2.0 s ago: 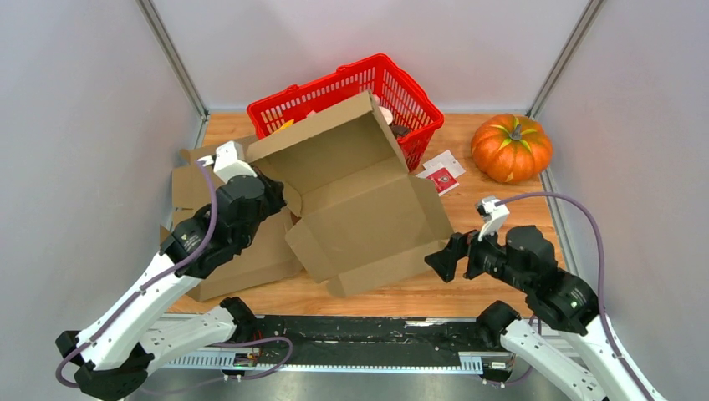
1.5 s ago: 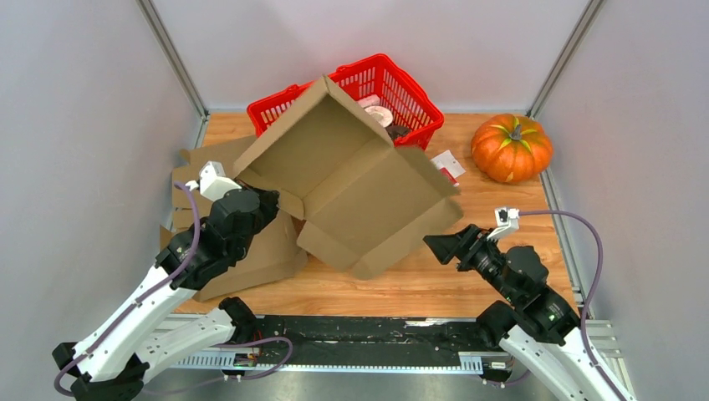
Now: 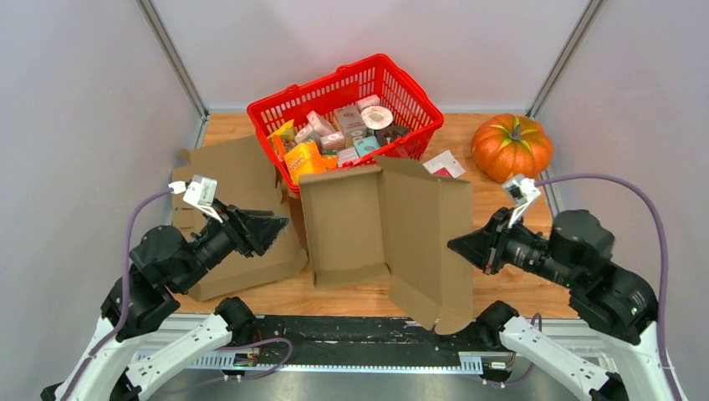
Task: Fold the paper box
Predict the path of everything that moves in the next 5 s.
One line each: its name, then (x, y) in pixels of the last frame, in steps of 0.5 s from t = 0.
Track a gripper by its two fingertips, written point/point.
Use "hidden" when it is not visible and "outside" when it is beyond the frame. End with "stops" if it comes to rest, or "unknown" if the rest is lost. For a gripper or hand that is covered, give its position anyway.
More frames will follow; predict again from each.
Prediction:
brown cardboard box: (388, 238) (389, 239) (386, 240) (381, 241) (365, 233) (360, 200) (366, 201) (368, 215) (367, 217) stops
robot's left gripper: (275, 211)/(289, 216) (314, 211)/(328, 220) (348, 177)/(361, 195) (373, 167)/(377, 179) (360, 170)/(360, 170) (305, 159)/(305, 159) (303, 191)/(303, 191) (308, 196)/(308, 196) (309, 197)/(309, 197) (311, 200)/(311, 200) (310, 203)/(310, 203)
robot's right gripper: (448, 241)/(448, 241) (438, 231)/(438, 231) (429, 217)/(429, 217) (426, 219)/(426, 219) (433, 205)/(470, 191) (479, 171)/(523, 177) (461, 174)/(492, 189) (443, 170)/(443, 170) (432, 186)/(432, 186) (444, 227)/(446, 228) (451, 172)/(451, 173)

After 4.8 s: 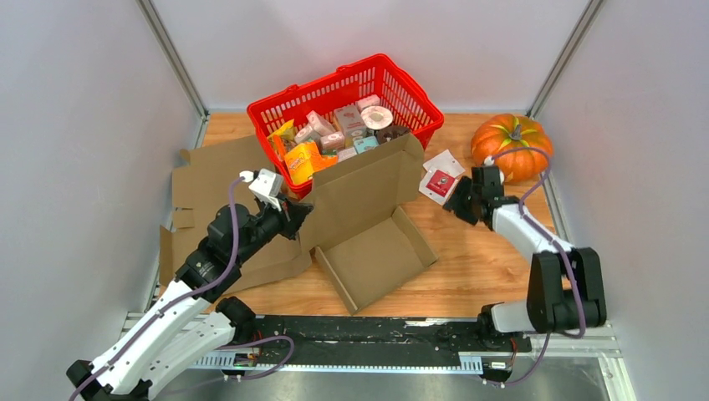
brown cardboard box: (367, 222) (370, 224) (371, 225) (371, 226) (372, 226) (374, 228) (375, 229) (377, 230) (380, 232) stops
red and white packet: (439, 185) (440, 184) (450, 198) (461, 215) (467, 225) (471, 223) (455, 229) (403, 255) (377, 269) stops
small white packet: (444, 168) (442, 169) (442, 178) (443, 187) stops
robot's left gripper: (312, 204)/(312, 204) (316, 204)/(316, 204) (316, 205)/(316, 205) (315, 207)/(315, 207) (320, 209)/(320, 209) (320, 210)/(320, 210) (318, 210)/(318, 210) (324, 210)/(324, 210) stops
robot's right gripper: (446, 206)/(458, 213) (444, 158)/(444, 158) (437, 177)/(438, 178) (459, 195)/(485, 210) (465, 218)/(493, 231) (471, 221)/(481, 226) (471, 211)/(471, 211) (392, 245)/(411, 244) (427, 200)/(453, 200) (421, 188)/(435, 183) (429, 188)/(429, 188)

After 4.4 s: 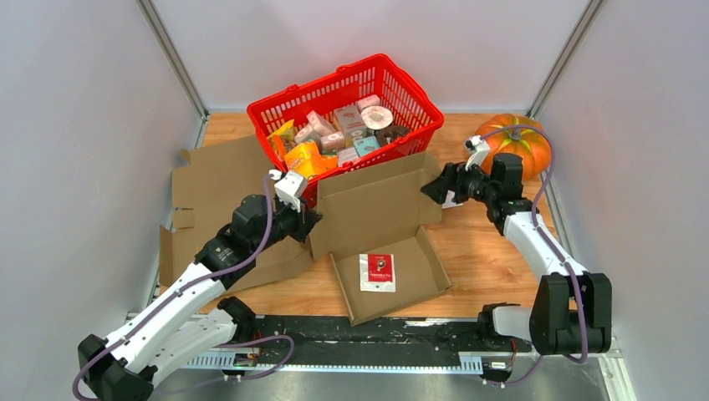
brown cardboard box: (381, 235) (381, 235) (385, 236) (389, 238) (392, 240) (393, 243) (390, 252) (387, 257) (385, 261) (385, 264) (385, 269)
red and white packet: (378, 273) (379, 271) (378, 271) (378, 271) (379, 269) (385, 256) (385, 254) (384, 256) (380, 258) hidden hidden
robot's left gripper: (321, 214)/(321, 214) (320, 217)/(320, 217) (333, 198)/(333, 198) (336, 200)/(336, 200) (342, 203)/(342, 203) (343, 217)/(343, 217) (342, 225)/(342, 225) (341, 228)/(341, 228) (339, 232)/(339, 232) (313, 263)/(326, 265) (331, 252)/(339, 254)
robot's right gripper: (422, 187)/(439, 183) (427, 189)/(429, 188) (440, 188)/(440, 188) (441, 206)/(441, 206) (443, 212)/(443, 212) (438, 232)/(440, 233) (415, 258)/(442, 256) (419, 262)/(447, 247) (380, 254)/(409, 238) (367, 279)/(390, 267) (365, 289)/(387, 279)

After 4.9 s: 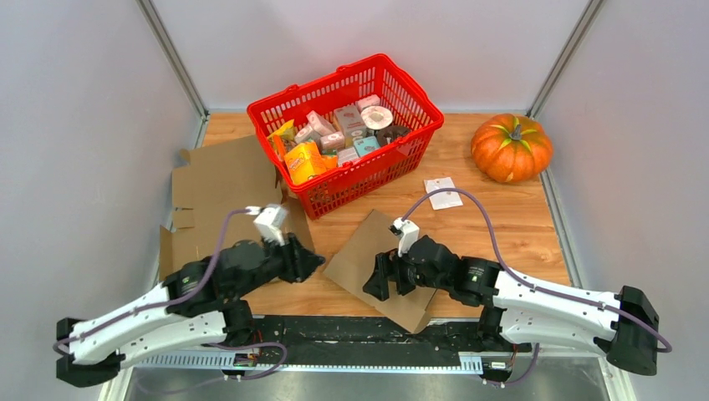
brown cardboard box: (384, 269) (387, 271) (387, 273) (385, 271) (383, 266) (382, 262) (384, 260) (389, 254) (394, 247) (397, 244) (399, 238)
robot's left gripper: (315, 255)/(325, 258) (357, 265)/(359, 266) (343, 254)/(353, 257) (332, 248)/(345, 252) (328, 257)/(341, 260) (316, 248)/(333, 249) (325, 251)/(341, 251) (324, 245)/(342, 245) (336, 245)/(352, 242) (343, 243)/(358, 237) (343, 236)/(355, 232)
robot's right gripper: (364, 288)/(386, 278) (409, 286)/(419, 285) (417, 287)/(429, 288) (436, 277)/(450, 283) (432, 269)/(436, 271) (433, 264)/(436, 266) (436, 263)/(438, 264) (443, 255)/(443, 255) (445, 250)/(445, 250) stops

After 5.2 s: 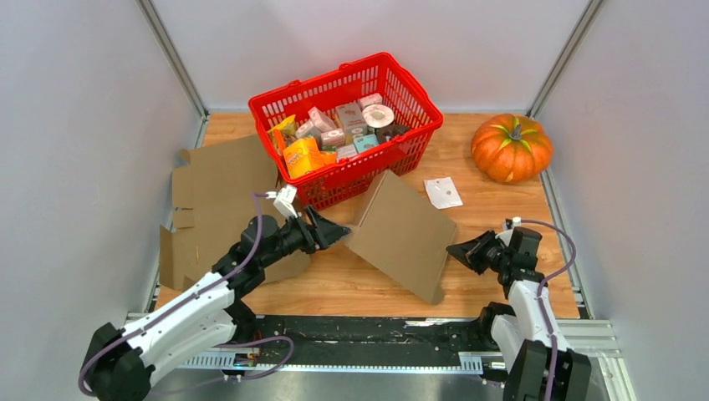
brown cardboard box: (401, 235) (408, 232) (413, 233) (412, 233) (415, 234) (418, 236) (416, 237) (414, 239) (411, 241) (391, 248) (367, 260)
robot's left gripper: (335, 232)/(348, 228) (340, 228)/(355, 225) (336, 209)/(356, 212) (374, 192)/(391, 199) (392, 201)/(409, 209) (398, 206)/(413, 212) (390, 205)/(410, 211) (393, 208)/(415, 217) (391, 212)/(410, 221) (349, 236)/(368, 237) (322, 260)/(333, 248)
robot's right gripper: (447, 248)/(447, 248) (443, 257)/(443, 257) (443, 259)/(443, 259) (443, 258)/(443, 258) (444, 260)/(444, 260) (444, 260)/(444, 260) (444, 260)/(444, 260) (444, 261)/(444, 261) (445, 260)/(447, 263) (427, 231)/(450, 230) (369, 314)/(384, 273)

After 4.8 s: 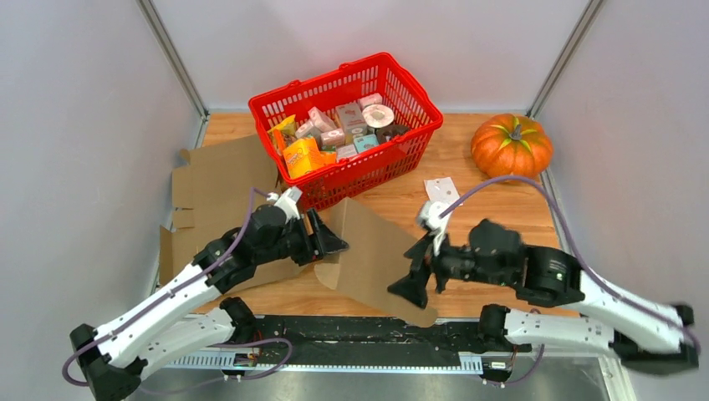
brown cardboard box: (374, 260) (352, 260) (352, 265) (351, 265) (350, 260) (349, 250) (344, 248) (344, 252) (353, 247) (371, 246) (390, 236)
robot's left gripper: (332, 251)/(347, 244) (308, 270)/(314, 252) (303, 276)/(307, 256) (301, 277)/(305, 256) (302, 275)/(305, 254) (283, 257)/(288, 244) (297, 258)/(300, 242) (292, 265)/(293, 245) (291, 265)/(290, 243) (253, 249)/(256, 231) (316, 233)/(331, 245)
robot's right gripper: (387, 287)/(404, 255) (362, 305)/(376, 266) (345, 309)/(355, 270) (342, 294)/(351, 260) (343, 286)/(349, 262) (354, 278)/(357, 265) (354, 294)/(364, 256) (340, 279)/(348, 255) (351, 275)/(358, 254) (371, 269)/(378, 246) (384, 256)/(391, 233)

